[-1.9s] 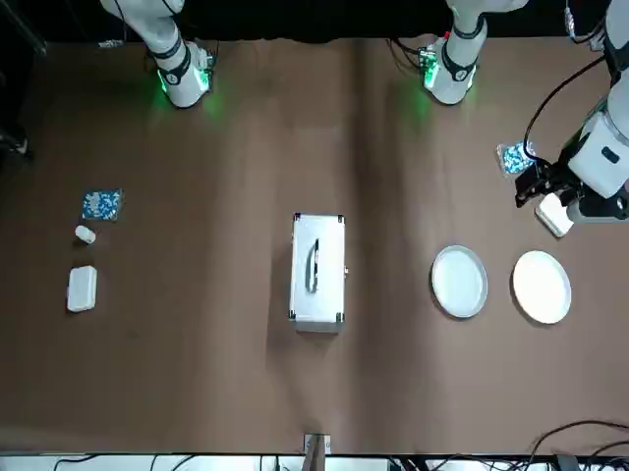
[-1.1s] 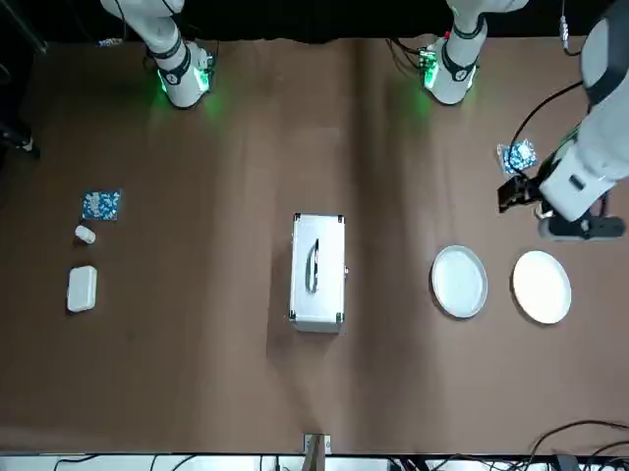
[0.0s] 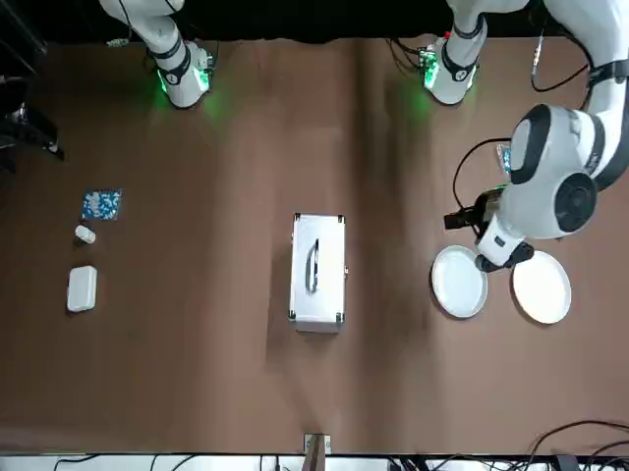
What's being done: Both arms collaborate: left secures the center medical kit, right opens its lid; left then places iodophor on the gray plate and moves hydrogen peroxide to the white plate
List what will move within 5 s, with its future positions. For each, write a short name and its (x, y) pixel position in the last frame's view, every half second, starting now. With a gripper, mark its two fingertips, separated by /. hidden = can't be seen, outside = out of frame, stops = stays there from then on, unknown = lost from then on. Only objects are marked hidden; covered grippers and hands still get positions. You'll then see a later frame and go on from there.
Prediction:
left gripper: (60, 160)/(64, 154) (55, 161)/(59, 155) (57, 169)/(61, 163) (75, 179)/(79, 173) (141, 201)/(145, 195) (211, 223)/(214, 217) (251, 228)/(256, 222) (290, 232)/(295, 226) (303, 237)/(309, 232) (309, 242)/(318, 238) (312, 247)/(324, 244)
right gripper: (447, 228)/(444, 219) (431, 244)/(427, 235) (417, 259)/(412, 251) (409, 274)/(404, 267) (391, 280)/(385, 273) (372, 285)/(366, 278) (364, 288)/(358, 281) (357, 291)/(351, 284) (355, 290)/(349, 282) stops

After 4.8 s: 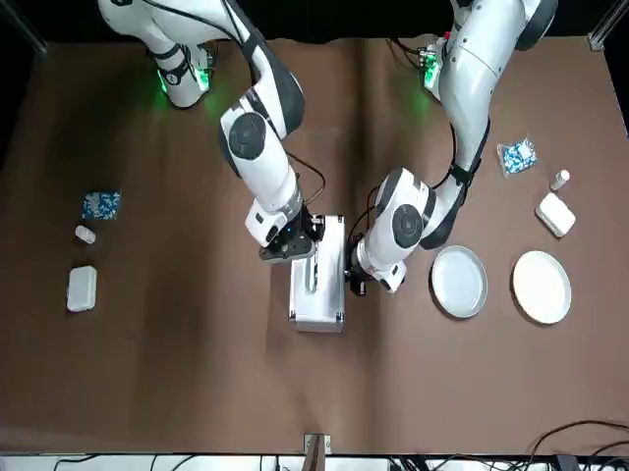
silver medical kit lid with handle: (318, 268) (318, 268) (318, 268) (318, 268) (318, 268) (318, 268) (317, 267) (315, 266) (313, 264) (307, 261) (304, 259)
left gripper: (312, 245)/(322, 242) (313, 250)/(326, 247) (313, 253)/(325, 250) (313, 255)/(323, 254) (313, 259)/(319, 258) (312, 262)/(317, 261) (311, 262)/(316, 261) (309, 261)/(314, 261) (305, 260)/(310, 260) (295, 257)/(300, 257) (290, 256)/(295, 256)

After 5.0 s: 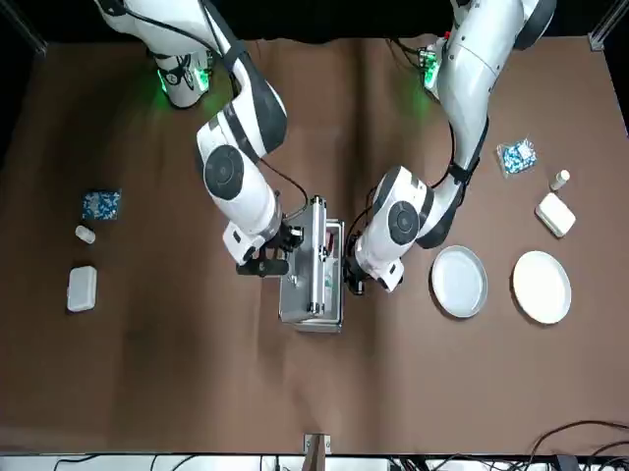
silver medical kit lid with handle: (304, 259) (291, 257) (286, 256) (281, 256) (277, 256) stops
left gripper: (290, 256)/(295, 256) (277, 253)/(281, 251) (273, 252)/(275, 248) (269, 255)/(271, 250) (262, 259)/(263, 253) (255, 261)/(256, 254) (243, 264)/(244, 257) (199, 262)/(200, 255) (129, 247)/(130, 241) (93, 225)/(96, 218) (81, 215)/(85, 209)
right gripper: (354, 288)/(347, 279) (354, 288)/(347, 279) (354, 288)/(347, 279) (354, 289)/(347, 280) (355, 294)/(348, 285) (359, 295)/(352, 287) (367, 289)/(360, 282) (353, 278)/(348, 269) (341, 265)/(339, 248) (325, 260)/(328, 236) (317, 257)/(323, 231)

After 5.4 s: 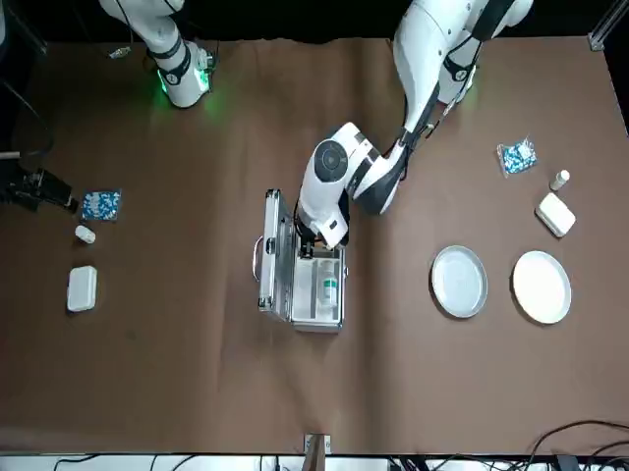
brown iodophor bottle with orange cap: (318, 239) (318, 239) (318, 239) (318, 239) (318, 239) (318, 239) (320, 240) (322, 240) (341, 254) (379, 272) (421, 272)
left gripper: (75, 211)/(79, 204) (64, 203)/(68, 196) (59, 197)/(63, 191) (54, 192)/(58, 186) (52, 187)/(56, 181) (55, 184)/(59, 178) (57, 184)/(61, 178) (58, 184)/(61, 178) (52, 187)/(56, 181) stops
right gripper: (313, 255)/(320, 229) (314, 253)/(321, 227) (314, 253)/(321, 228) (315, 252)/(321, 228) (316, 251)/(321, 229) (317, 250)/(321, 230) (318, 250)/(322, 230) (318, 250)/(323, 230) (339, 265)/(344, 243) (379, 284)/(379, 259) (422, 285)/(422, 260)

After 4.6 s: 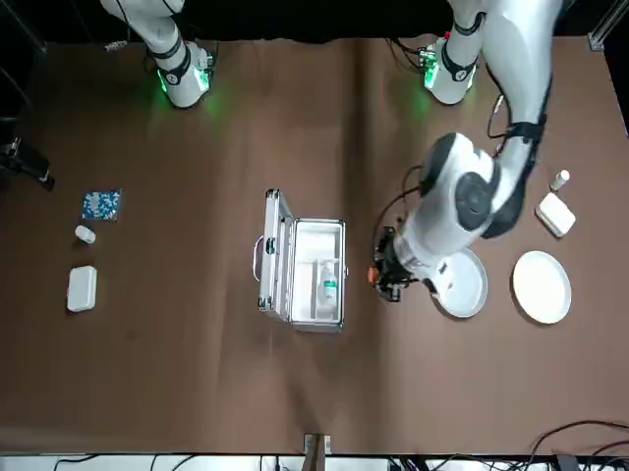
brown iodophor bottle with orange cap: (386, 274) (430, 272) (457, 270) (472, 276) (477, 276) (482, 276) (472, 271) (463, 270) stops
right gripper: (387, 287)/(386, 261) (431, 285)/(430, 259) (459, 283)/(461, 258) (474, 287)/(476, 264) (479, 286)/(482, 265) (485, 284)/(487, 266) (476, 278)/(479, 261) (466, 278)/(469, 261) (466, 279)/(469, 261) (467, 286)/(469, 254) (466, 286)/(469, 249)

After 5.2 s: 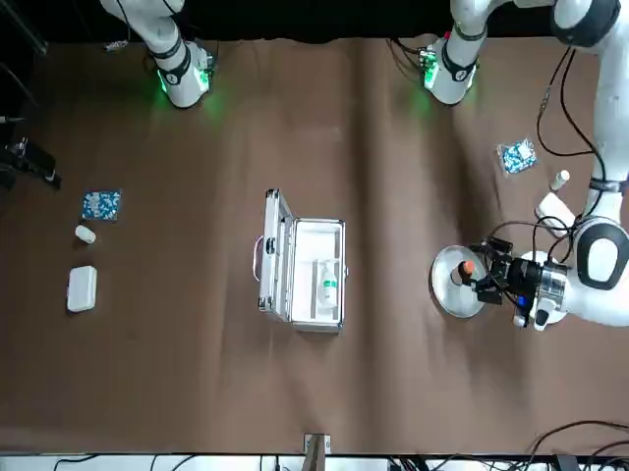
left gripper: (57, 188)/(61, 183) (56, 188)/(60, 183) (54, 188)/(58, 183) (55, 188)/(59, 183) (56, 188)/(60, 183) (56, 189)/(60, 183) (54, 191)/(58, 185) (55, 197)/(59, 192) (54, 205)/(58, 199) (47, 206)/(51, 200) (42, 207)/(46, 201)
right gripper: (466, 285)/(470, 247) (426, 263)/(447, 231) (396, 256)/(421, 224) (384, 254)/(409, 225) (375, 252)/(399, 225) (362, 250)/(389, 230) (344, 246)/(378, 238) (329, 245)/(367, 248) (320, 251)/(357, 258) (319, 263)/(350, 269) (318, 270)/(346, 275)

